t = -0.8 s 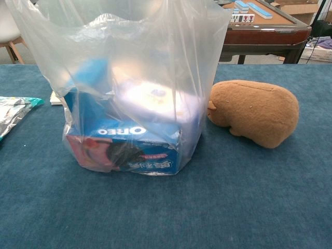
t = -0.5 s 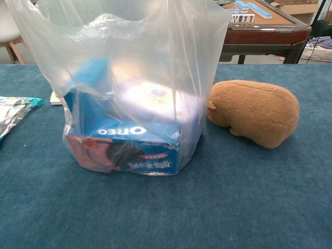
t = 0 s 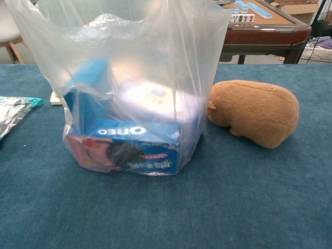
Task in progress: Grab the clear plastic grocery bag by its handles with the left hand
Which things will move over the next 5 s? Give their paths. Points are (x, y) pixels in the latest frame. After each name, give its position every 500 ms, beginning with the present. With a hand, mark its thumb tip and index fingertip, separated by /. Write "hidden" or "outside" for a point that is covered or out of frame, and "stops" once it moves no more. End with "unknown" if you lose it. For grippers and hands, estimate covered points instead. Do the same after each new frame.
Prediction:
clear plastic grocery bag with snacks: (130, 86) (130, 86) (131, 86) (132, 86) (135, 87) (139, 87) (143, 89) (149, 90) (158, 90) (175, 91) (179, 92)
black robot hand: outside outside outside (86, 6)/(94, 0) (113, 14)/(122, 1) (134, 19)/(146, 7) (159, 19)/(171, 5) (187, 15)/(199, 2) outside outside outside

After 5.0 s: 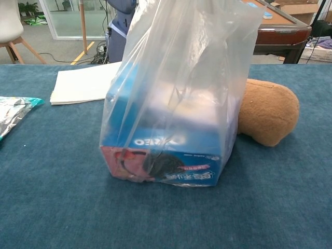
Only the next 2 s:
clear plastic grocery bag with snacks: (179, 92) (171, 95) (164, 96) (171, 88) (184, 80)

